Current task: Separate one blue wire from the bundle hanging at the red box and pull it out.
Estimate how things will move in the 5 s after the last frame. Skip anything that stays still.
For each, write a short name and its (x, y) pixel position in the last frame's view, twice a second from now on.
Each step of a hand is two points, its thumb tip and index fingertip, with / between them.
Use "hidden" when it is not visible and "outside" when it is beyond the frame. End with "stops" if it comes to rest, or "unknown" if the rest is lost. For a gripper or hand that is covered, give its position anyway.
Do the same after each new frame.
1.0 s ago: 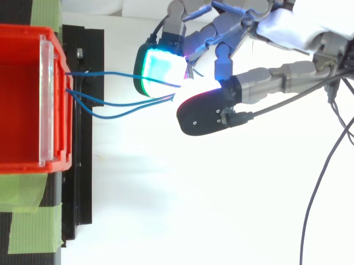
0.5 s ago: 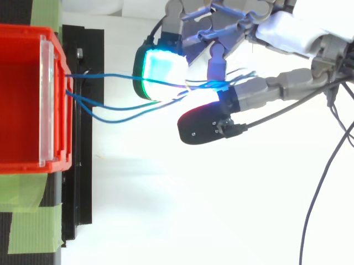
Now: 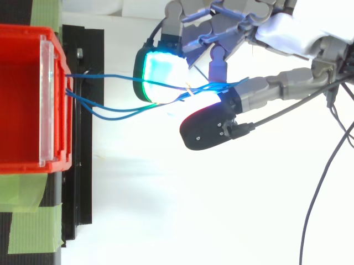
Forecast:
blue wire: (160, 84) (160, 84) (160, 87) (158, 89) (155, 90) (154, 90) (153, 90) (154, 93) (159, 97) (167, 98) (174, 95)
blue wire: (159, 102) (159, 104) (160, 106) (160, 109) (159, 112) (162, 117) (125, 126) (125, 124) (126, 124) (124, 127) (121, 128)
blue wire: (157, 106) (157, 107) (159, 109) (160, 113) (159, 118) (161, 126) (124, 145) (114, 147) stops
robot hand: (183, 120)/(166, 97) (185, 125)/(166, 97) (182, 111)/(167, 98) (179, 102)/(167, 100) (178, 100)/(168, 101) (178, 100)/(168, 101) (178, 102)/(167, 102) (180, 104)/(169, 103) (191, 107)/(183, 107) (211, 107)/(205, 107) (228, 102)/(219, 103)

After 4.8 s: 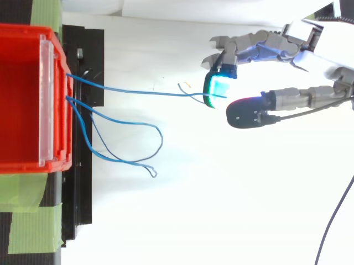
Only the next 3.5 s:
blue wire: (122, 131) (119, 123) (120, 131) stops

